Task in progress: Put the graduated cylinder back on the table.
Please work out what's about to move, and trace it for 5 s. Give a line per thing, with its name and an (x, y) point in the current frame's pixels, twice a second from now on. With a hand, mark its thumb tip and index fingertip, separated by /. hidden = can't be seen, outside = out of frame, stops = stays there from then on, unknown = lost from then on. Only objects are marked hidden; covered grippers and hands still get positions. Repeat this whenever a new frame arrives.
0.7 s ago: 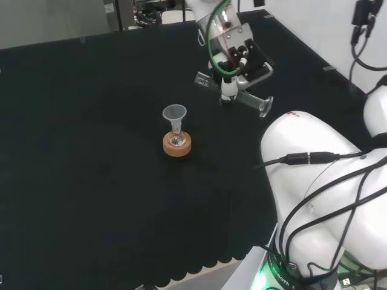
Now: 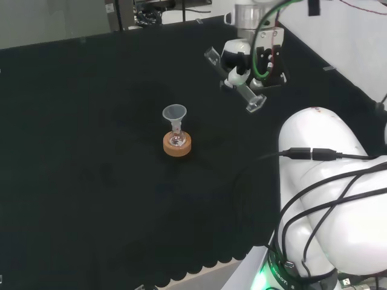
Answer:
clear graduated cylinder: (235, 80) (226, 79) (216, 77) (214, 78) (213, 82) (212, 84) (212, 86) (214, 86) stops
five-fingered robot hand: (223, 86)/(224, 68) (216, 84)/(216, 69) (209, 82)/(209, 71) (206, 82)/(206, 73) (204, 84)/(204, 76) (203, 86)/(203, 78) (204, 88)/(203, 78) (205, 89)/(204, 77) (207, 84)/(207, 68) (209, 72)/(212, 54) (214, 54)/(220, 32)

